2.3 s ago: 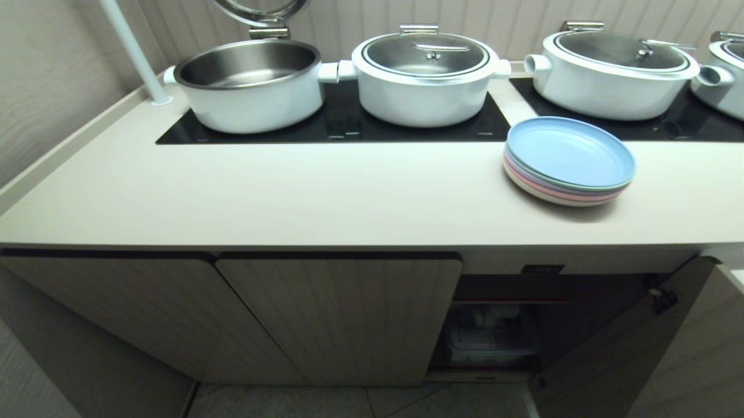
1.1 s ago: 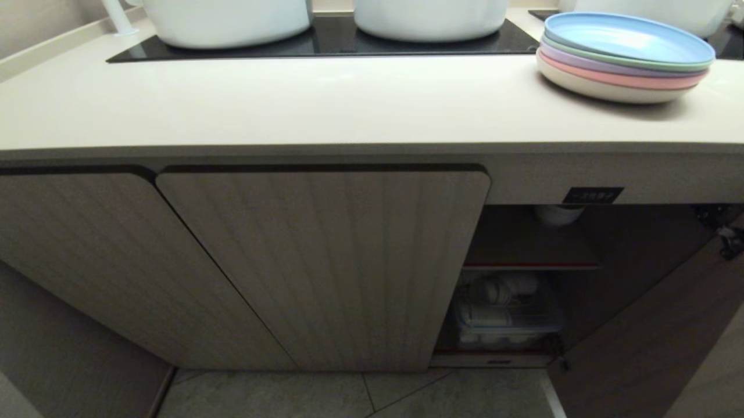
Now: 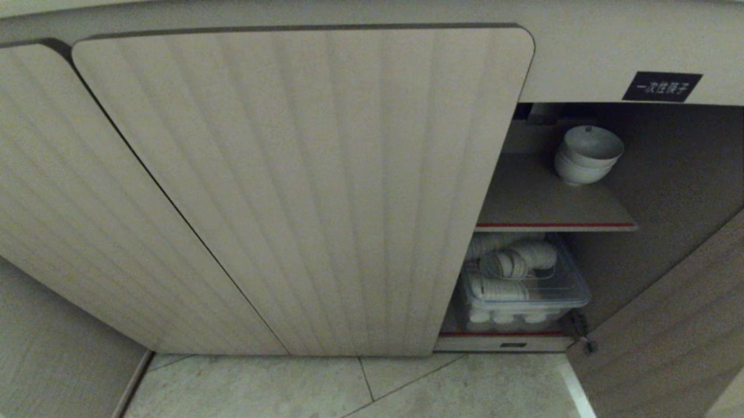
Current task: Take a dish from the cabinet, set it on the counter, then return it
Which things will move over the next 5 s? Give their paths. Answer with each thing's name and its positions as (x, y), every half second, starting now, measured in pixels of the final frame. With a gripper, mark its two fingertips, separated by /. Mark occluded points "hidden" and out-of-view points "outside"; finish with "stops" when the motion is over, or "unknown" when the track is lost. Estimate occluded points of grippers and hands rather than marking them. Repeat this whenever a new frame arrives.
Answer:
white bowl: hidden hidden hidden hidden hidden (627, 402) (587, 356) (561, 316) (554, 294) (549, 274) (544, 254)
robot's right gripper: outside outside outside outside outside (648, 417)/(654, 417) (605, 360)/(611, 362) (576, 329)/(582, 332) (573, 309)/(579, 312) (569, 287)/(575, 290) (563, 271)/(568, 275)

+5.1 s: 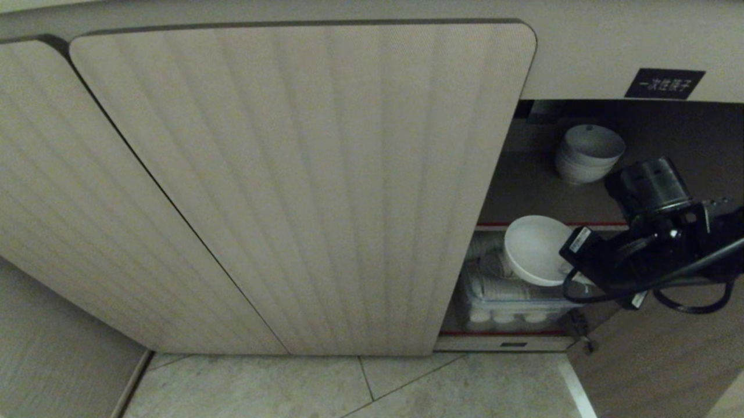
white bowl: (543, 251) (537, 239) (532, 227) (533, 217) (535, 206) (534, 200) stops
robot's right gripper: (561, 268)/(566, 272) (558, 254)/(562, 258) (549, 248)/(554, 252) (549, 239)/(553, 243) (549, 224)/(553, 228) (551, 220)/(555, 224) (550, 222)/(554, 226) (547, 220)/(551, 224) (545, 215)/(549, 219) stops

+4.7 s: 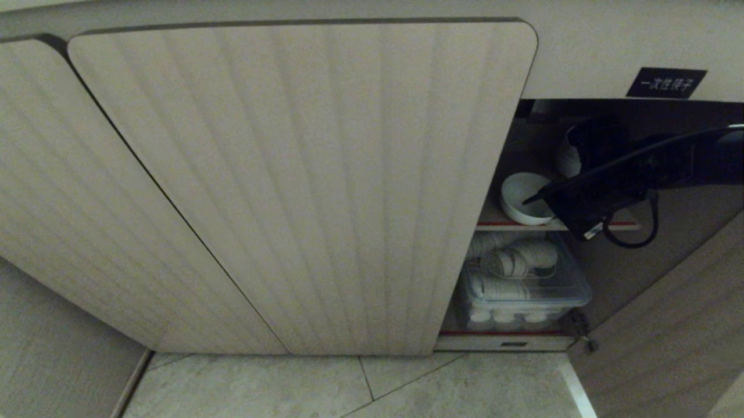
robot's right gripper: (543, 216)/(546, 220) (542, 214)/(545, 218) (541, 215)/(545, 219) (541, 214)/(545, 217) (540, 211)/(543, 215) (540, 211)/(543, 215) (540, 216)/(543, 220) (539, 212)/(543, 215) (537, 208)/(541, 212) (536, 210)/(539, 213) (529, 201)/(544, 219)

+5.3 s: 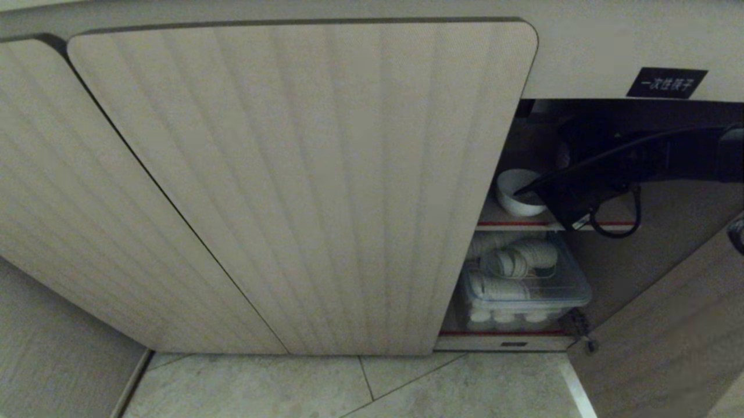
robot's right gripper: (525, 196)/(549, 223) (523, 192)/(552, 226) (523, 192)/(558, 227) (523, 192)/(562, 225) (520, 190)/(563, 218) (524, 187)/(570, 213) (525, 185)/(572, 207) (528, 183)/(576, 203) (528, 180)/(577, 199) (537, 181)/(571, 194) (556, 184)/(557, 185)

